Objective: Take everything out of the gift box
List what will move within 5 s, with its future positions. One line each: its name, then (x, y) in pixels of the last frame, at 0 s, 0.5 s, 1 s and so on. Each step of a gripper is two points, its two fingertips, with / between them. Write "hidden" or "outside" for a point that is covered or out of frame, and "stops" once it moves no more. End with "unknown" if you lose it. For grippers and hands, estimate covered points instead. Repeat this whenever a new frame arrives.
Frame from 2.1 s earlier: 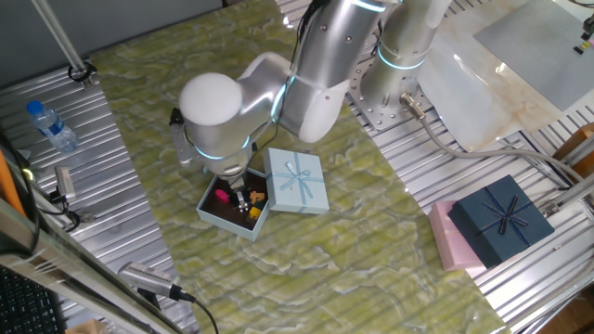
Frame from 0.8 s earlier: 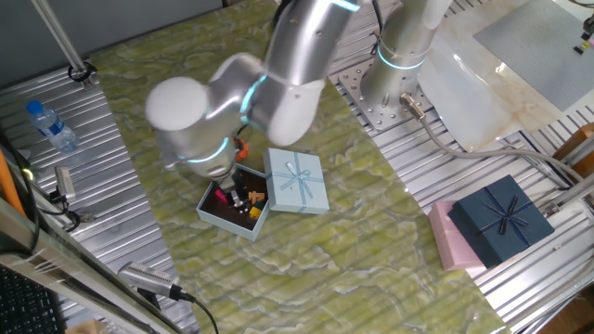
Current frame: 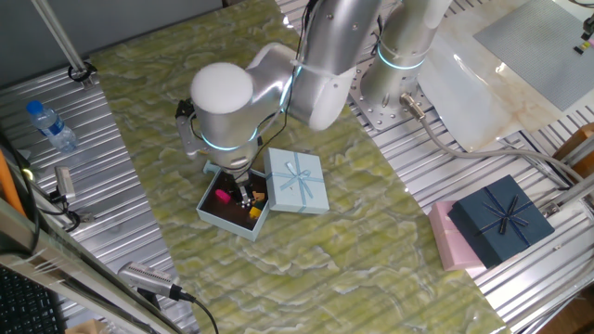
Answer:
gripper: (243, 202)/(241, 196) (247, 207)/(243, 194) (248, 206)/(243, 193) (248, 206)/(243, 193) (249, 207)/(245, 194) (254, 205)/(249, 192) stops

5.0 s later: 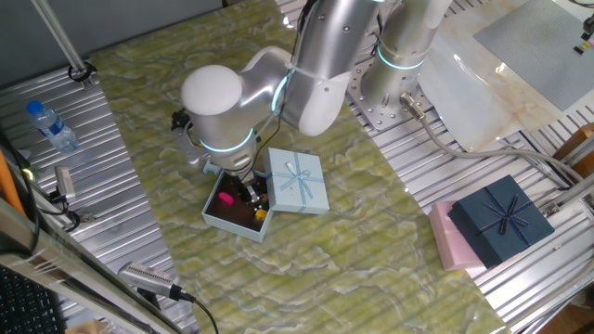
gripper: (255, 206)/(248, 194) (255, 205)/(247, 194) (255, 205)/(248, 195) (252, 201)/(251, 199) (251, 199)/(251, 199) (254, 203)/(249, 197) (256, 206)/(246, 194) (255, 204)/(246, 193) (254, 206)/(246, 195) (253, 199)/(250, 196) (255, 194)/(255, 193)

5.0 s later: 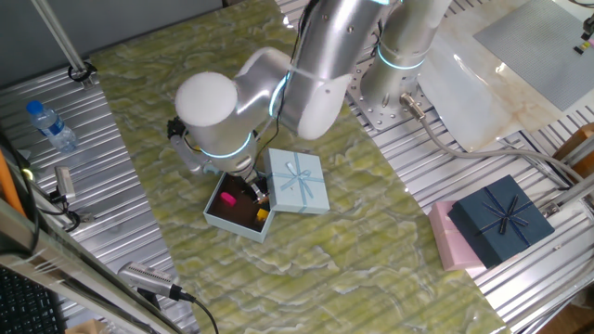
gripper: (255, 194)/(255, 193) (257, 193)/(257, 193) (257, 193)/(257, 193) (257, 192)/(257, 192) (257, 191)/(257, 191) (257, 192)/(257, 192) (257, 192)/(257, 192) (252, 193)/(252, 193) (246, 197)/(246, 197) (247, 203)/(242, 193) (246, 207)/(240, 194)

